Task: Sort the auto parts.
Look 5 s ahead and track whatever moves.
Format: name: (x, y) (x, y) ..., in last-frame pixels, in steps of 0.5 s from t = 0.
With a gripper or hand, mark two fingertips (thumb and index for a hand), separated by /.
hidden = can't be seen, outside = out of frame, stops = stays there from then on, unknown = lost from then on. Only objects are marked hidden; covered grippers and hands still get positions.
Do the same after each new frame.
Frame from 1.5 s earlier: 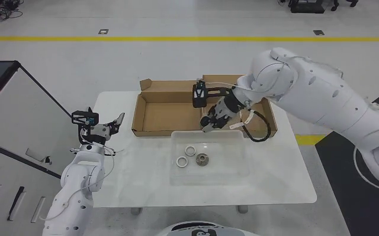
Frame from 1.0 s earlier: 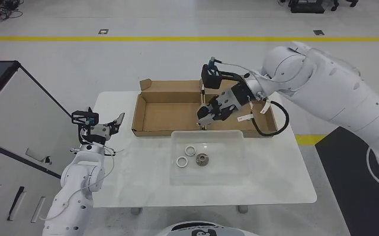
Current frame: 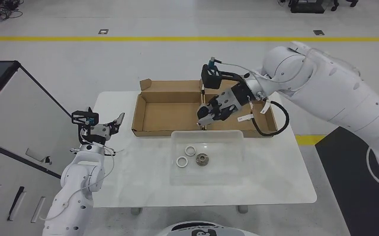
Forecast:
small silver bolt: (198, 124) (206, 123) (215, 123) (223, 122) (234, 121) (241, 118) (253, 120) (226, 121) (256, 111) (238, 108) (244, 107)
robot's right gripper: (199, 122)/(199, 122) (195, 121)/(195, 121) (210, 114)/(210, 114) (219, 120)/(219, 119) (232, 118)/(231, 117) (232, 118)/(231, 117) (253, 115)/(252, 114) (210, 120)/(209, 119) (250, 112)/(249, 111) (232, 103)/(232, 103) (238, 107)/(237, 107)

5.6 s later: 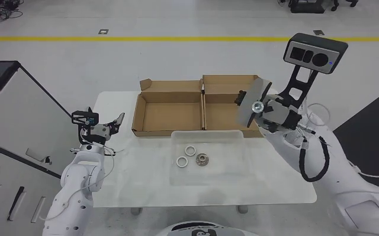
small silver bolt: (258, 107) (256, 105) (247, 84) (241, 64) (239, 60) (238, 73) (237, 82) (232, 83) (236, 95) (239, 105) (237, 112)
robot's right gripper: (250, 106)/(249, 106) (250, 106)/(249, 106) (238, 84)/(238, 84) (251, 62)/(250, 62) (222, 60)/(222, 60) (226, 76)/(226, 76) (237, 82)/(238, 82) (231, 82)/(231, 81) (239, 94)/(239, 94) (243, 104)/(243, 104) (239, 111)/(239, 111)

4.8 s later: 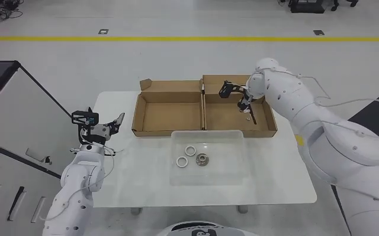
small silver bolt: (241, 111) (235, 114) (233, 116) (233, 119) stops
robot's right gripper: (242, 110)/(242, 110) (235, 112)/(235, 112) (233, 116)/(234, 115) (235, 118)/(235, 118) (233, 121)/(235, 117) (227, 119)/(234, 108) (217, 110)/(231, 89) (210, 98)/(221, 78) (216, 100)/(222, 79) (260, 117)/(256, 97) (282, 117)/(274, 97)

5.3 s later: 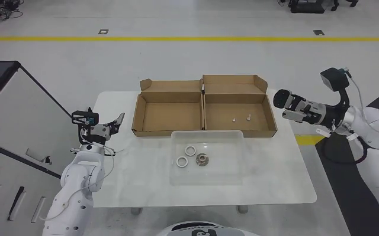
robot's left gripper: (88, 110)/(125, 115) (107, 95)/(143, 115) (130, 91)/(156, 122) (157, 94)/(176, 129) (187, 105)/(196, 145) (194, 121)/(196, 159) (199, 131)/(203, 166) (198, 130)/(204, 163) (198, 130)/(204, 164) (203, 138)/(208, 171) (205, 146)/(208, 168)

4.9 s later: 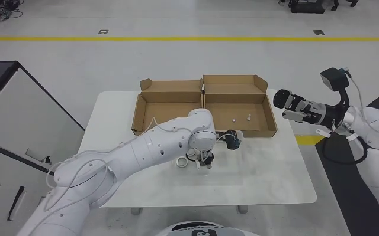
round metal flange: (203, 159) (203, 159) (203, 159) (203, 159) (203, 159) (203, 158) (205, 154) (197, 149) (192, 144) (197, 139) (192, 138)
robot's left gripper: (205, 143)/(209, 170) (202, 149)/(204, 166) (201, 151)/(203, 166) (200, 152)/(202, 167) (201, 152)/(203, 166) (202, 155)/(203, 160) (205, 150)/(206, 155) (201, 144)/(202, 149) (192, 140)/(191, 146) (200, 130)/(200, 137) (188, 133)/(187, 142)

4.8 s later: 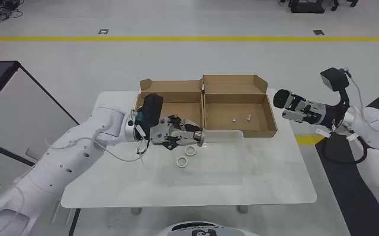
round metal flange: (200, 137) (180, 140) (180, 140) (180, 140) (176, 134) (160, 125) (146, 121) (131, 112) (109, 106) (112, 112) (130, 125)
robot's left gripper: (200, 130)/(199, 138) (181, 134)/(179, 143) (181, 134)/(179, 143) (181, 134)/(179, 143) (179, 129)/(178, 138) (161, 117)/(158, 129) (143, 114)/(139, 127) (142, 111)/(140, 122) (101, 94)/(96, 107) (115, 105)/(110, 118) (129, 116)/(125, 129)

